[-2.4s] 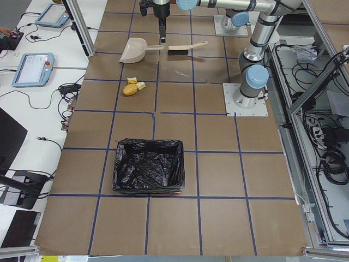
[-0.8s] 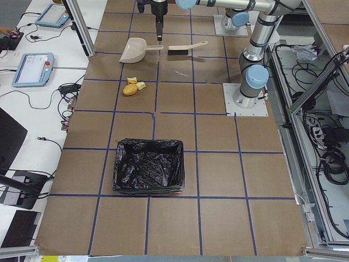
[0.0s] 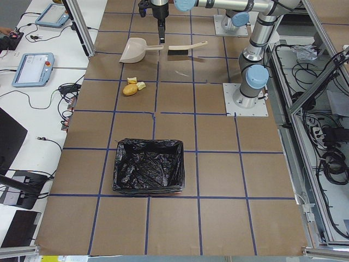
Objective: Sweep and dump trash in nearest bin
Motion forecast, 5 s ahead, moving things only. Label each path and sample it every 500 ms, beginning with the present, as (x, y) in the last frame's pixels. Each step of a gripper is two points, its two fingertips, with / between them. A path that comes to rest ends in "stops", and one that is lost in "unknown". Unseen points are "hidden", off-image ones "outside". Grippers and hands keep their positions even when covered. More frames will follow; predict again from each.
robot's left gripper: (163, 43)/(163, 33) (160, 45)/(161, 34) (155, 50)/(158, 40) (157, 50)/(160, 41) (153, 50)/(157, 41) (154, 50)/(158, 41) (156, 51)/(159, 43) (158, 52)/(160, 45) (158, 52)/(160, 48) (158, 49)/(159, 46) (155, 47)/(156, 43)
robot's right gripper: (158, 2)/outside (159, 3)/outside (166, 11)/(167, 3) (179, 24)/(180, 17) (190, 36)/(191, 29) (198, 43)/(197, 36) (199, 45)/(198, 38) (201, 48)/(199, 40) (201, 50)/(199, 42) (200, 50)/(200, 46) (198, 48)/(198, 47)

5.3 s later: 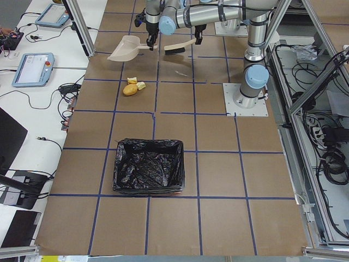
beige dustpan: (129, 49) (131, 63) (133, 78) (135, 87) (137, 92) (138, 96) (139, 101) (140, 103) (141, 104) stops
beige brush with black bristles: (179, 47) (179, 48) (180, 49) (180, 50) (180, 50) (180, 50) (181, 50) (181, 50) (180, 49) (178, 48) (169, 45)
robot's left gripper: (152, 51)/(153, 48) (150, 66)/(153, 62) (152, 86)/(157, 83) (155, 99)/(160, 96) (158, 104)/(163, 101) (154, 111)/(160, 108) (151, 117)/(157, 115) (152, 119)/(157, 117) (150, 122)/(156, 120) stops
robot's right gripper: (196, 46)/(195, 46) (198, 47)/(197, 45) (200, 48)/(198, 41) (199, 48)/(196, 40) (198, 47)/(195, 39) (199, 47)/(195, 39) (200, 47)/(196, 40) (200, 47)/(196, 41) (198, 46)/(197, 43) (197, 45)/(195, 43) (187, 41)/(186, 39)

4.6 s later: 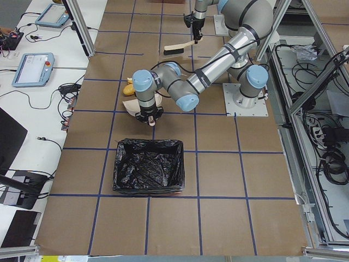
beige brush with black bristles: (178, 48) (166, 45) (155, 48) (144, 52) (134, 57) (132, 64) (136, 69) (139, 74) (143, 77) (146, 81) (150, 81)
robot's right gripper: (195, 44)/(194, 42) (184, 42)/(183, 40) (169, 44)/(168, 42) (156, 51)/(156, 48) (152, 54)/(152, 52) (151, 61)/(151, 58) (153, 66)/(153, 63) (157, 71)/(156, 68) (160, 75)/(159, 72) (162, 77)/(161, 74) (165, 79)/(164, 76)

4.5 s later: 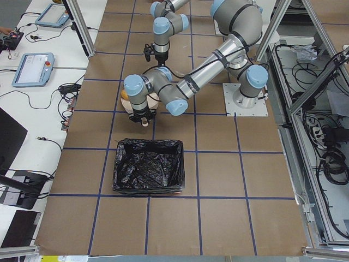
beige brush with black bristles: (146, 81) (150, 81) (143, 78) (135, 74) (137, 76) (144, 81) (151, 86) (154, 88) (150, 83) (137, 69) (137, 59)
orange-brown potato-shaped lump: (127, 94) (127, 94) (127, 94) (127, 94) (127, 95) (127, 97) (127, 99) (129, 101) (130, 102) (128, 101) (126, 101)
robot's right gripper: (162, 77)/(161, 74) (165, 79)/(164, 76) (159, 70)/(158, 68) (151, 67)/(151, 64) (154, 71)/(153, 68) (161, 78)/(160, 75) (166, 84)/(165, 81) (173, 90)/(171, 87) (166, 81)/(164, 79) (152, 69)/(151, 66) (153, 54)/(153, 51)

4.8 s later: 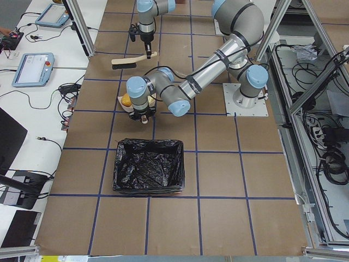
beige dustpan: (137, 104) (135, 105) (134, 106) (133, 108) (138, 118) (150, 139) (158, 155) (161, 165) (161, 172) (161, 179) (159, 180)
beige brush with black bristles: (129, 62) (146, 56) (163, 49) (176, 46) (182, 49) (184, 52) stops
orange-brown potato-shaped lump: (127, 100) (125, 103) (123, 105) (123, 108) (127, 120) (139, 144) (148, 161) (149, 166) (145, 164) (141, 162) (140, 161)
pale yellow food chunk: hidden hidden hidden (136, 107) (141, 117) (152, 138) (160, 153) (162, 159) (159, 160) (156, 161) (155, 158)
pale yellow food chunk: (149, 99) hidden hidden hidden (151, 111) (161, 130) (169, 144) (173, 154) (173, 161) (173, 168) (163, 172)
robot's left gripper: (142, 121)/(148, 119) (141, 120)/(147, 118) (144, 123)/(150, 121) (151, 129)/(156, 126) (160, 137)/(165, 133) (179, 156)/(183, 151) (197, 172)/(200, 166) (197, 180)/(201, 173) (197, 185)/(200, 178) (194, 189)/(198, 183) (191, 190)/(195, 184)
robot's right gripper: (149, 59)/(148, 56) (164, 50)/(164, 47) (182, 44)/(182, 41) (194, 46)/(194, 43) (201, 48)/(201, 46) (204, 52)/(203, 49) (200, 50)/(199, 48) stops

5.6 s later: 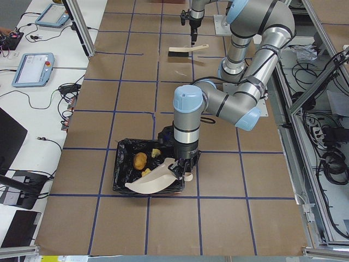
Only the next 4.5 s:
beige dustpan: (155, 179) (154, 160) (148, 140) (139, 121) (133, 103) (128, 85) (130, 72) (133, 61) (136, 56) (139, 51)
robot's left gripper: (182, 182)/(188, 177) (184, 166)/(190, 162) (175, 140)/(181, 136) (162, 122)/(168, 119) (155, 104)/(160, 101) (152, 84)/(155, 81) (152, 67)/(154, 63) (157, 59)/(158, 56) (160, 53)/(161, 50) (161, 50)/(162, 47)
robot's right gripper: (192, 45)/(191, 37) (177, 28)/(178, 20) (162, 10)/(164, 2) (151, 3)/outside (150, 1)/outside (150, 1)/outside (151, 1)/outside stops

